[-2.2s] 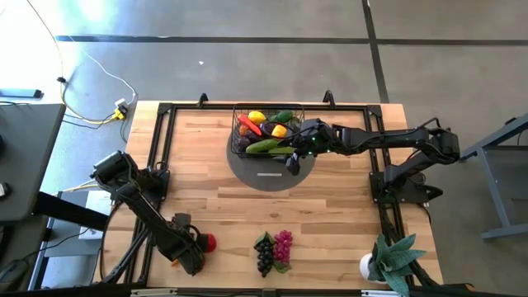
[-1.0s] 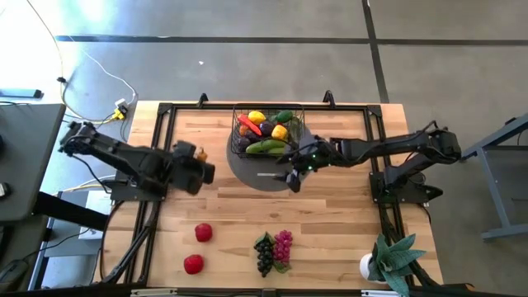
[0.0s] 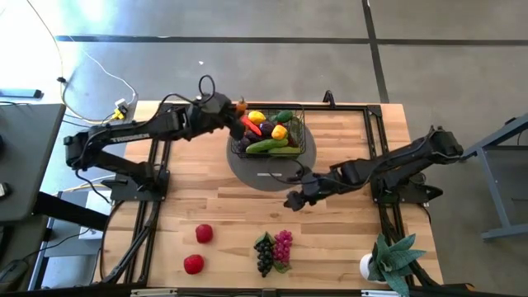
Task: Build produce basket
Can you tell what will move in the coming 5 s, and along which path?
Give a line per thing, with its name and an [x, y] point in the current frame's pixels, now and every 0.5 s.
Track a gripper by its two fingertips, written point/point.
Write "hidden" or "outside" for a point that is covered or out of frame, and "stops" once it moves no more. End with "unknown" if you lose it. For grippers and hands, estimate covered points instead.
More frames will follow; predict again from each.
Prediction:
orange carrot: [238, 111] [243, 117] [247, 123] [250, 127] stops
purple grape bunch: [282, 251] [282, 251] [282, 251] [282, 251] [282, 251] [281, 250] [281, 248] [278, 234] [274, 217] [270, 199] [272, 164]
robot's left gripper: [240, 109]/[243, 111] [250, 110]/[255, 115] [243, 110]/[250, 117] [234, 133]/[240, 140] [229, 154]/[236, 162] stops
robot's right gripper: [284, 205]/[294, 200] [287, 214]/[298, 212] [286, 234]/[297, 231] [284, 243]/[295, 239] [282, 245]/[293, 242] [276, 240]/[288, 239] [279, 239]/[285, 238] [280, 238]/[281, 238] [276, 226]/[276, 226] [269, 197]/[269, 197] [271, 156]/[272, 156]

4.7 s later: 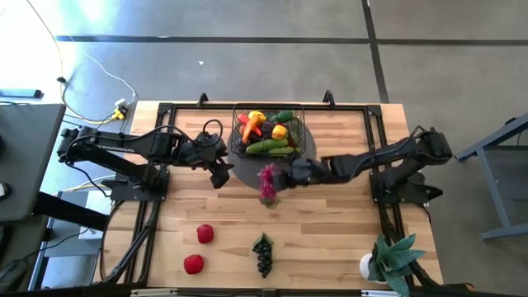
purple grape bunch: [269, 185] [275, 151] [281, 133] [286, 133] [290, 133] stops
robot's left gripper: [228, 155]/[233, 165] [230, 154]/[234, 165] [229, 151]/[234, 161] [232, 141]/[238, 151] [232, 139]/[238, 149] [233, 144]/[238, 154] [230, 154]/[235, 164] [223, 176]/[229, 184] [216, 196]/[222, 203] [212, 204]/[218, 212] [212, 202]/[219, 209]
robot's right gripper: [268, 181]/[269, 180] [275, 143]/[275, 143] [283, 126]/[283, 126] [290, 122]/[290, 122] [290, 122]/[294, 121] [289, 122]/[295, 121] [280, 161]/[284, 158] [285, 183]/[289, 178] stops

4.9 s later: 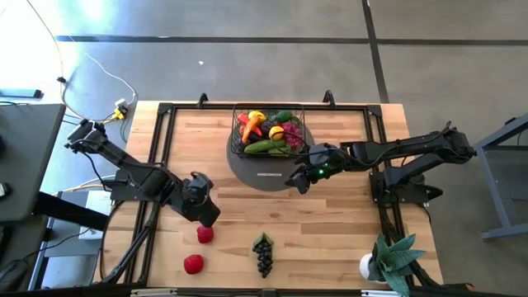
red pomegranate: [205, 233] [205, 233] [205, 233] [205, 233] hidden [205, 233] [207, 231] [212, 221] [225, 193] [239, 161] [243, 120]
robot's left gripper: [212, 203]/[219, 210] [204, 204]/[212, 210] [195, 218]/[206, 221] [194, 227]/[210, 231] [195, 232]/[214, 236] [196, 234]/[215, 238] [198, 231]/[214, 235] [205, 224]/[216, 229] [220, 193]/[228, 202] [238, 155]/[245, 166] [243, 115]/[250, 125]

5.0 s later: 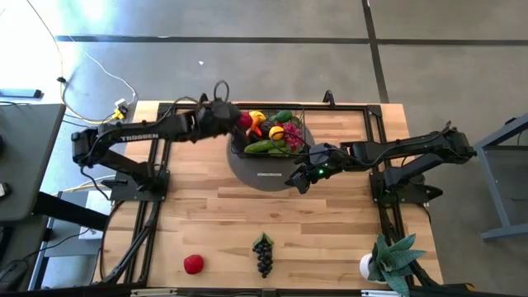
robot's left gripper: [243, 115]/[250, 125] [244, 107]/[251, 116] [240, 104]/[249, 114] [237, 105]/[247, 116] [224, 137]/[234, 148] [216, 169]/[225, 183] [206, 197]/[212, 214] [194, 215]/[201, 231] [186, 223]/[195, 239] stops
robot's right gripper: [285, 183]/[289, 178] [285, 183]/[289, 178] [285, 183]/[289, 178] [285, 183]/[289, 178] [285, 183]/[289, 178] [285, 183]/[289, 178] [285, 183]/[289, 178] [285, 180]/[289, 177] [277, 182]/[281, 180] [268, 195]/[269, 190] [268, 218]/[275, 214]

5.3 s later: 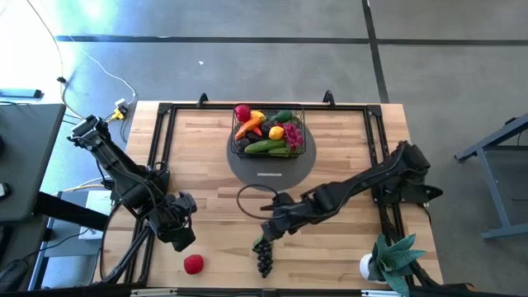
black grape bunch: [264, 255] [264, 255] [264, 255] [264, 255] [265, 256] [260, 233] [256, 198] [260, 153] [265, 131] stops
robot's left gripper: [186, 223]/[194, 239] [187, 222]/[194, 239] [188, 221]/[194, 238] [188, 221]/[195, 238] [188, 221]/[194, 238] [190, 219]/[195, 237] [194, 215]/[198, 234] [195, 214]/[200, 232] [198, 209]/[205, 226] [198, 209]/[205, 225] [196, 213]/[202, 229]
robot's right gripper: [268, 233]/[276, 229] [263, 245]/[272, 243] [264, 251]/[273, 249] [263, 253]/[271, 251] [265, 250]/[265, 250] [254, 236]/[254, 236] [252, 201]/[252, 201] [257, 154]/[257, 154] [267, 127]/[267, 126] [267, 123]/[273, 119] [265, 136]/[271, 131]

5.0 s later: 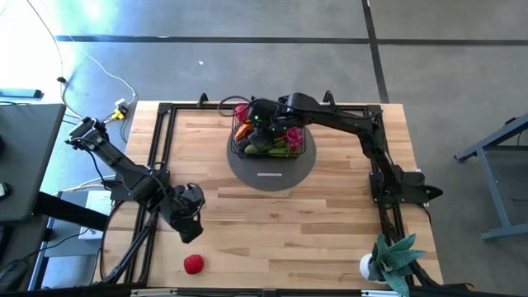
red apple: [193, 264] [193, 264] [193, 264] [193, 264] [193, 263] [193, 262] [194, 261] [202, 247] [218, 214] [233, 178] [243, 152]
robot's left gripper: [196, 213]/[202, 229] [189, 221]/[195, 238] [184, 236]/[193, 250] [186, 246]/[196, 261] [187, 251]/[198, 266] [187, 256]/[197, 271] [188, 256]/[196, 269] [197, 242]/[202, 255] [218, 212]/[222, 225] [234, 175]/[237, 187] [242, 134]/[248, 145]
robot's right gripper: [265, 136]/[271, 131] [260, 160]/[266, 155] [259, 173]/[265, 167] [259, 173]/[265, 167] [259, 172]/[265, 166] [258, 172]/[263, 166] [255, 172]/[261, 167] [254, 172]/[261, 167] [258, 158]/[265, 153] [267, 140]/[275, 136] [271, 129]/[278, 125]

